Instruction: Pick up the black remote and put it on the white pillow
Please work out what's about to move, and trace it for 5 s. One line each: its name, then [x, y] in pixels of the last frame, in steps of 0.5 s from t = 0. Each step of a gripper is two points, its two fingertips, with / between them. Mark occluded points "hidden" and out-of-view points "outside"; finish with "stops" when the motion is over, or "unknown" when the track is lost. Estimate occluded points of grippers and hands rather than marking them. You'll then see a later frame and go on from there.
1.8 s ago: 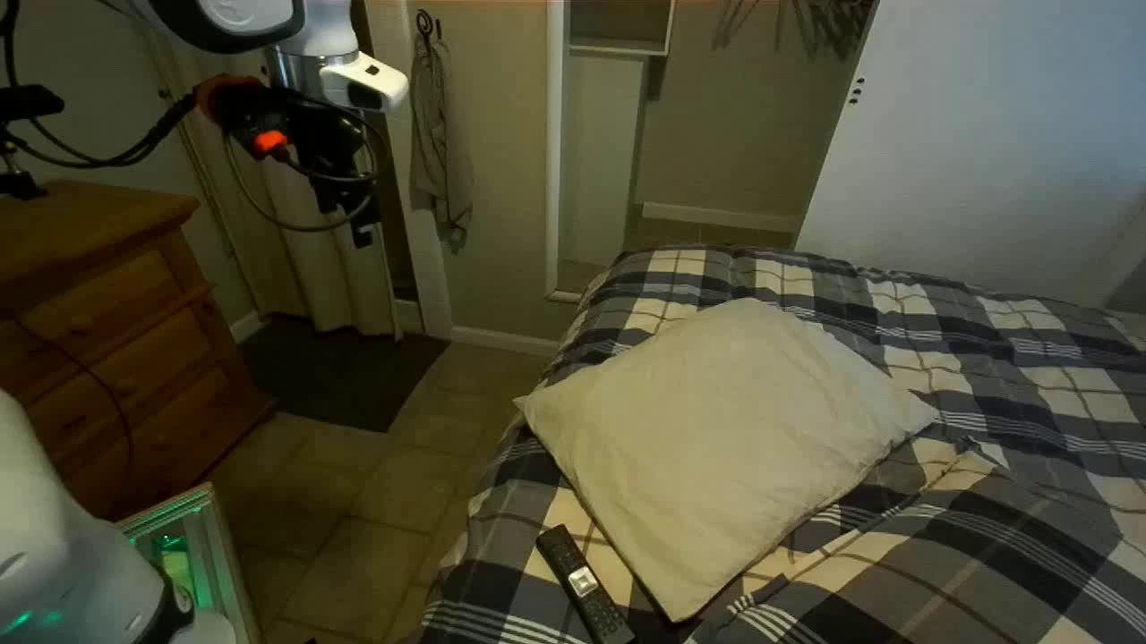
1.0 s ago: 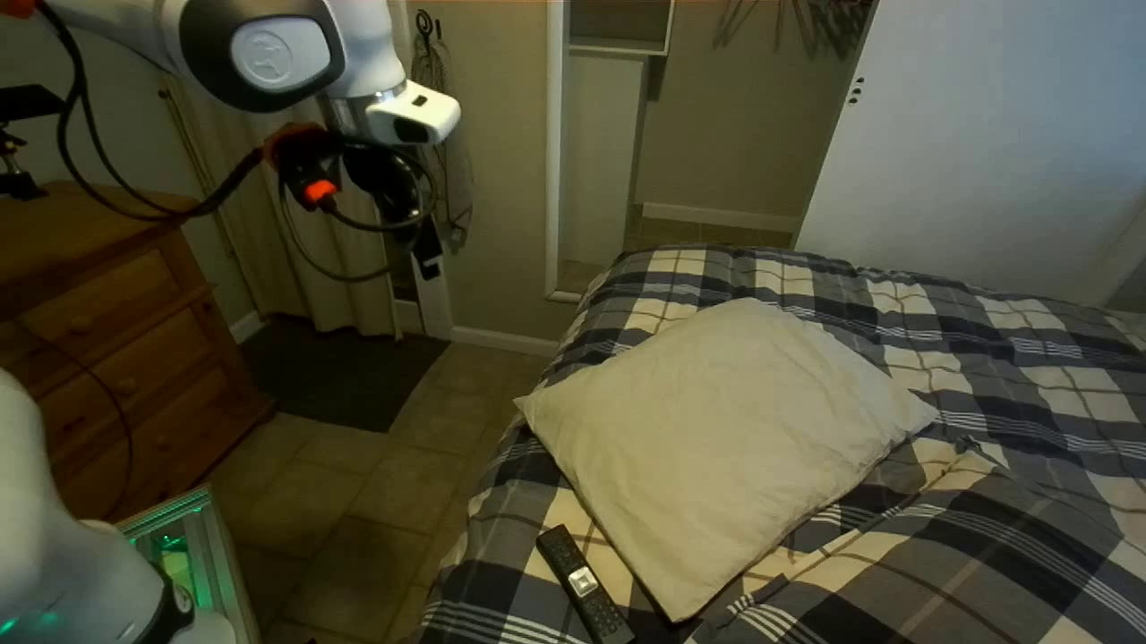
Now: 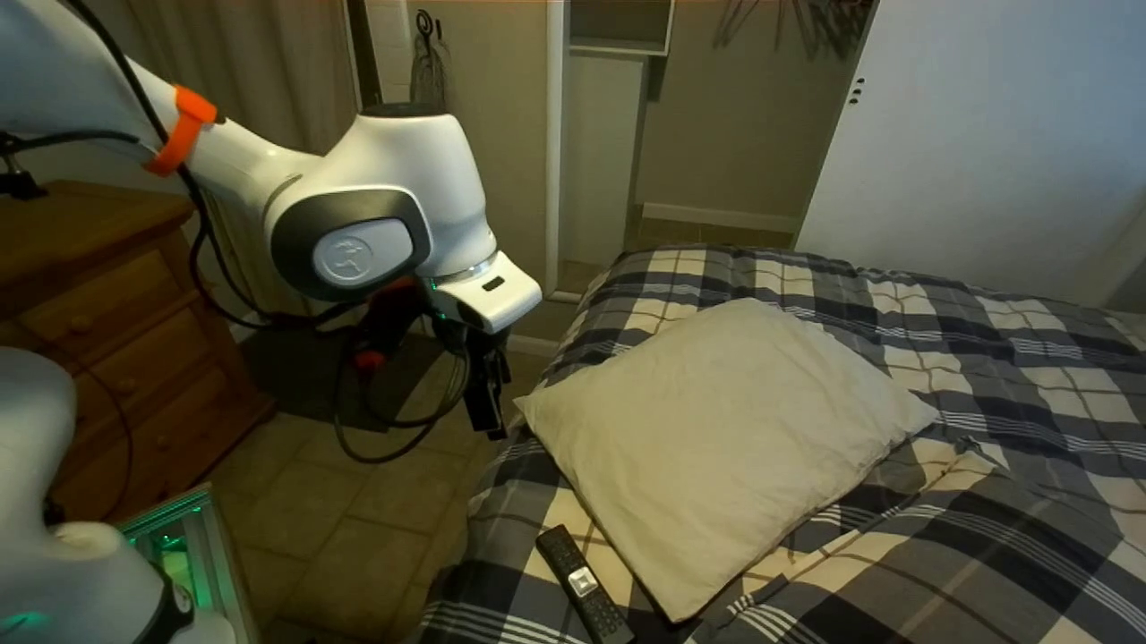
gripper: [502, 435]/[506, 385] [520, 444]/[527, 391] [541, 516]/[562, 458] [555, 574]/[580, 516] [563, 588]/[588, 533] [572, 604]/[595, 548] [574, 611]/[597, 556] [580, 602]/[603, 548] [586, 589]/[608, 535] [589, 584]/[608, 529] [580, 600]/[596, 557]

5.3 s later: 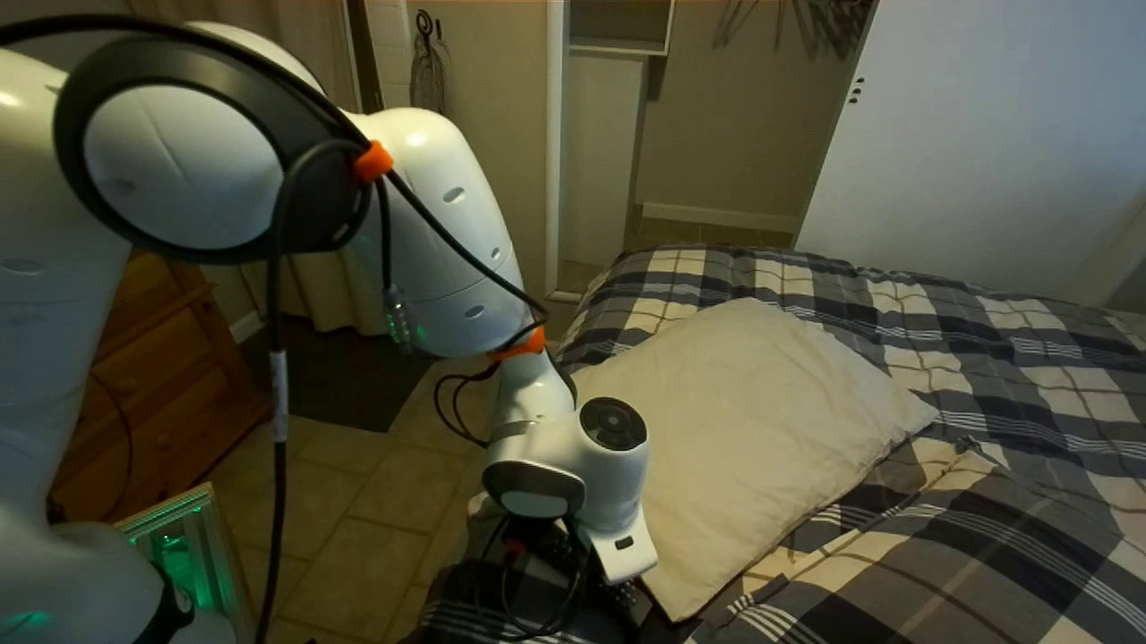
black remote: [591, 574] [585, 560] [568, 553] [568, 553] [568, 553] [568, 553] [567, 552] [562, 546] [550, 530] [548, 494] [585, 443]
gripper: [586, 595]/[598, 560] [579, 575]/[589, 541] [590, 515]/[589, 484] [584, 513]/[585, 471] [566, 559]/[579, 506] [558, 572]/[572, 520] [569, 576]/[580, 531] [572, 572]/[579, 542] [551, 559]/[559, 529] [556, 515]/[559, 487] [597, 464]/[589, 437]

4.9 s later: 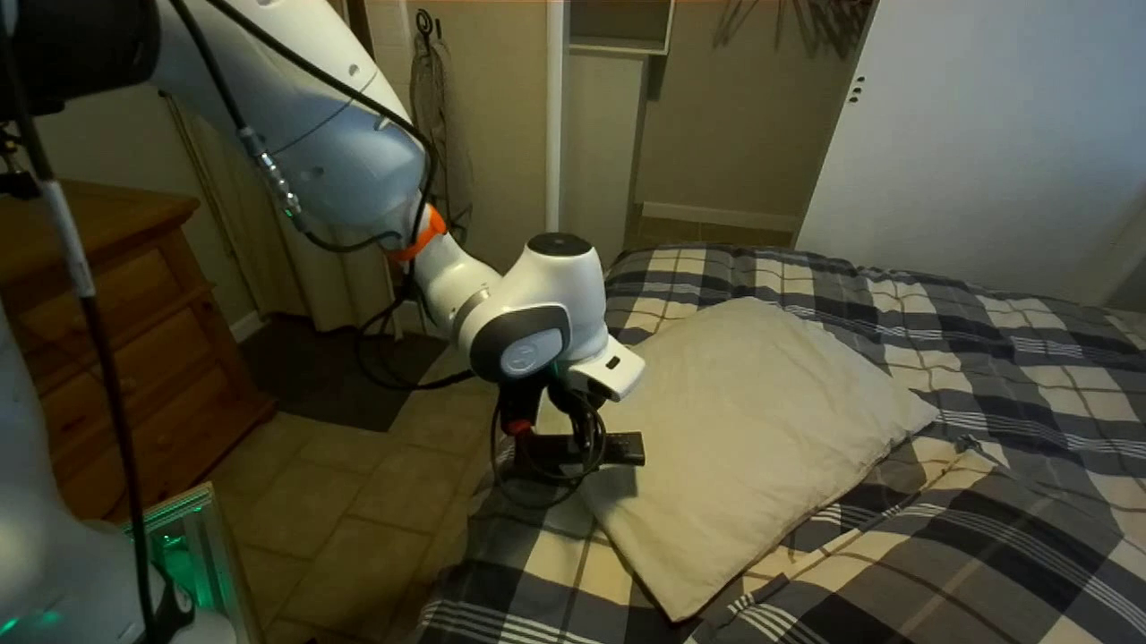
black remote: [580, 449] [606, 418] [599, 445] [580, 498] [578, 501] [577, 502] [578, 502] [579, 499] [582, 491] [585, 483] [599, 459]
gripper: [591, 470]/[585, 443] [627, 429]/[613, 406] [628, 430]/[613, 408] [661, 402]/[640, 385] [660, 420]/[628, 390] [622, 473]/[598, 435] [583, 503]/[568, 459] [579, 526]/[565, 479] [576, 527]/[563, 488] [577, 521]/[568, 495] [592, 481]/[580, 456]

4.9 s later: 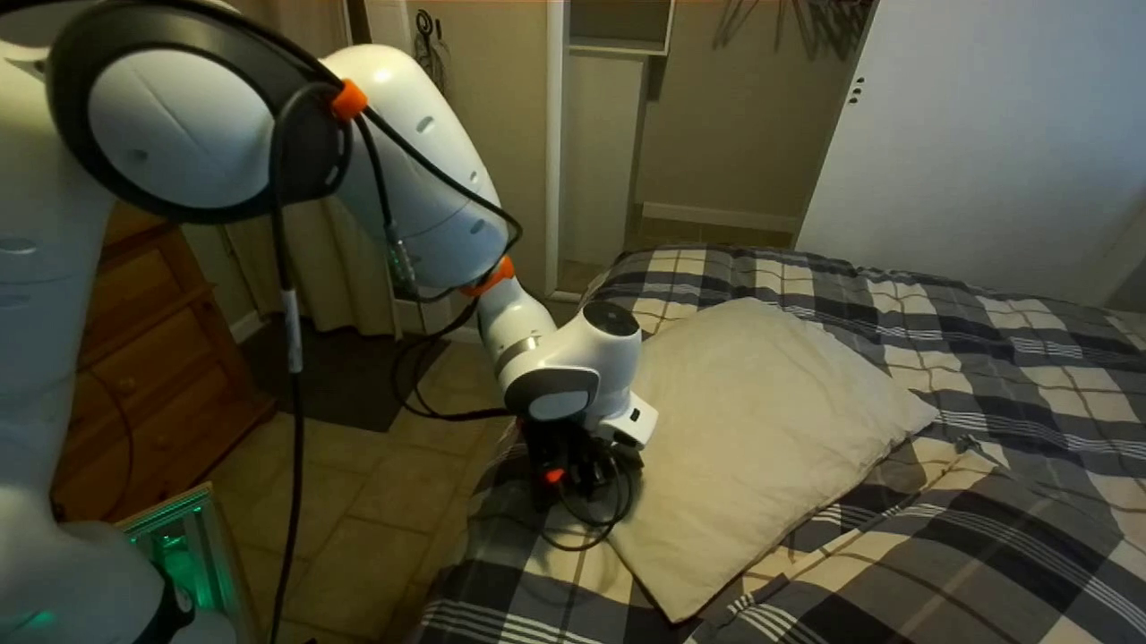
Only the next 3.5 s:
black remote: [587, 478] [630, 409] [672, 355] [689, 350] [684, 388] stops
gripper: [585, 496]/[575, 471] [634, 433]/[616, 412] [681, 371]/[660, 355] [698, 364]/[677, 350] [709, 353]/[673, 330] [700, 314]/[663, 293] [678, 299]/[646, 278] [660, 307]/[635, 283]

